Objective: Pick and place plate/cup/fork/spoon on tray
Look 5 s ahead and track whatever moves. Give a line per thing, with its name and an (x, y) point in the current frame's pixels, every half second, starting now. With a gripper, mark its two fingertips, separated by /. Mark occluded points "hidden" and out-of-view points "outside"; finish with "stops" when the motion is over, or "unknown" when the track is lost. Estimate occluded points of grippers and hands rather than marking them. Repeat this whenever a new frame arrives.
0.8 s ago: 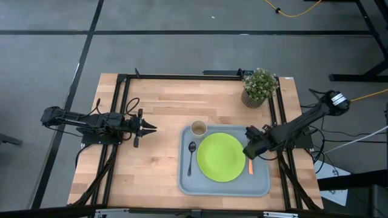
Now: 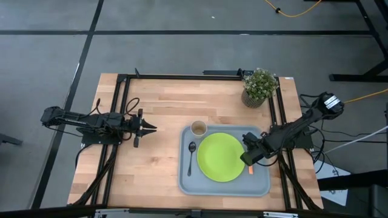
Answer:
robot's right gripper: (249, 150)/(249, 150) (249, 153)/(249, 153) (249, 156)/(249, 156) (248, 157)/(249, 157) (236, 158)/(235, 157) (235, 156)/(234, 156) (235, 143)/(234, 142) (238, 136)/(237, 136) (244, 134)/(244, 133) stops

